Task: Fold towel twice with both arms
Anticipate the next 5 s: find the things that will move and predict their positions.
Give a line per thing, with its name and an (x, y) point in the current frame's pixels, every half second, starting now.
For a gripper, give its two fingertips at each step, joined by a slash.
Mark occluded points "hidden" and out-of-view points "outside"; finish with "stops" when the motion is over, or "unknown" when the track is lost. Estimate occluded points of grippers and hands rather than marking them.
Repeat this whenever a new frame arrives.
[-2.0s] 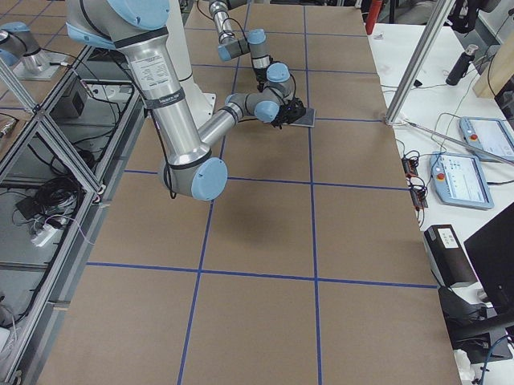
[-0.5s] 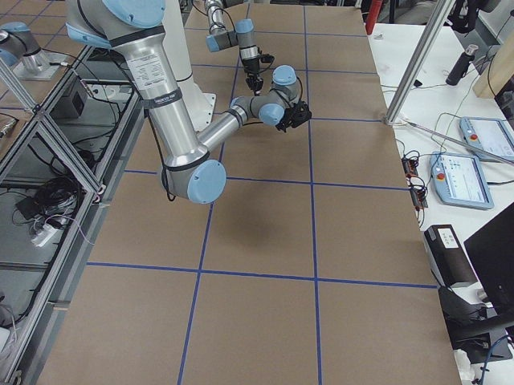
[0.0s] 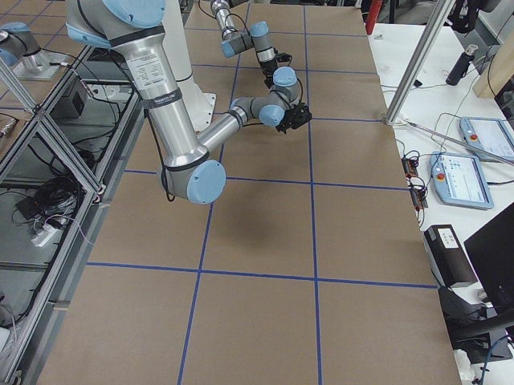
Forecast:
robot's left gripper: (277, 98)/(277, 98) (293, 103)/(293, 103) (302, 98)/(312, 97) (305, 93)/(317, 92) (304, 80)/(315, 79) (302, 71)/(313, 69) stops
robot's right gripper: (302, 122)/(285, 132) (302, 123)/(285, 133) (301, 123)/(285, 133) (302, 116)/(286, 126) (302, 105)/(288, 117) (292, 100)/(285, 116) (289, 102)/(288, 117) (288, 107)/(288, 117) (289, 108)/(290, 118) (292, 108)/(292, 118) (293, 110)/(293, 120)

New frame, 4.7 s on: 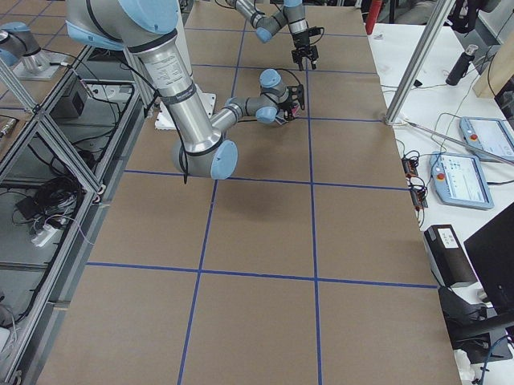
robot's right gripper: (292, 108)/(293, 118) (294, 110)/(294, 121) (294, 112)/(294, 122) (293, 115)/(293, 121) (292, 118)/(292, 121) (292, 113)/(291, 121) (291, 112)/(290, 122) (290, 114)/(290, 121) (289, 116)/(289, 117) (288, 113)/(288, 113) (285, 116)/(285, 116)

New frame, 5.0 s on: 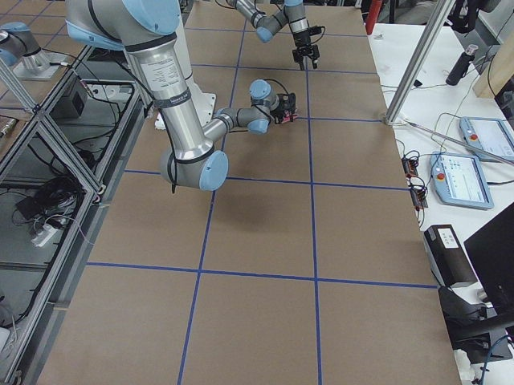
robot's right gripper: (285, 116)/(285, 116) (284, 116)/(284, 117) (282, 118)/(282, 119) (278, 122)/(278, 123) (274, 115)/(273, 124) (268, 110)/(265, 125) (270, 111)/(267, 123) (272, 114)/(269, 125) (272, 115)/(269, 124) (272, 118)/(271, 120) (273, 117)/(273, 117)

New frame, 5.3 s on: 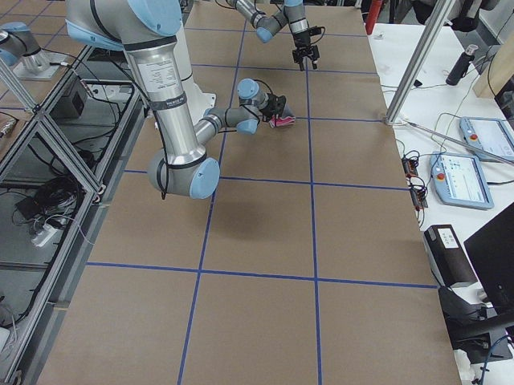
robot's left gripper: (302, 71)/(314, 69) (302, 70)/(314, 69) (302, 70)/(314, 68) (302, 71)/(314, 69) (302, 71)/(314, 69) (304, 66)/(316, 64) (311, 42)/(323, 38) (304, 20)/(308, 21) (299, 2)/(297, 8) outside/(287, 1) outside
robot's right gripper: (276, 113)/(275, 114) (279, 115)/(279, 115) (274, 120)/(274, 120) (273, 121)/(273, 121) (273, 120)/(271, 128) (282, 117)/(278, 130) (306, 129)/(301, 149) (320, 163)/(321, 184) (319, 194)/(326, 216) (310, 210)/(317, 234) (300, 223)/(306, 249)

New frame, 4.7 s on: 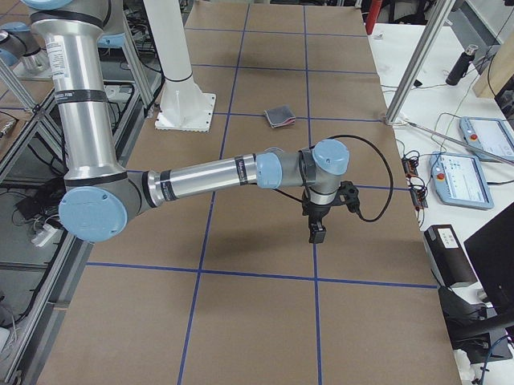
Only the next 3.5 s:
robot's right gripper: (306, 216)/(312, 241) (297, 228)/(302, 254) (292, 235)/(296, 262) (288, 239)/(291, 267) stops

